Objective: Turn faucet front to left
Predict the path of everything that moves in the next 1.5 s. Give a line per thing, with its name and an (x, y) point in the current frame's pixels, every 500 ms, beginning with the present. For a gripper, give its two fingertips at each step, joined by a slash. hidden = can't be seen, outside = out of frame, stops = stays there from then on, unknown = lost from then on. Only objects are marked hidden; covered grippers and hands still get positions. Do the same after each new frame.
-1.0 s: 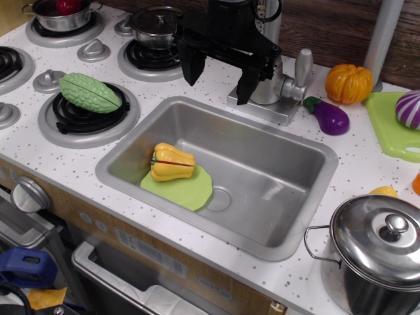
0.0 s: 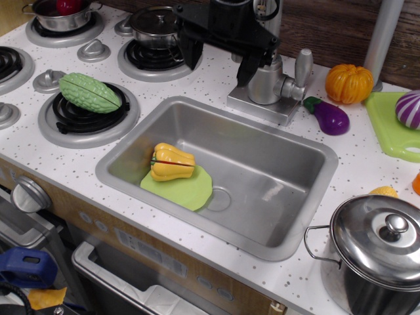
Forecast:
black robot gripper: (192, 70)/(241, 87) (203, 49)/(245, 64) (190, 29)/(210, 35) (192, 22)/(212, 28)

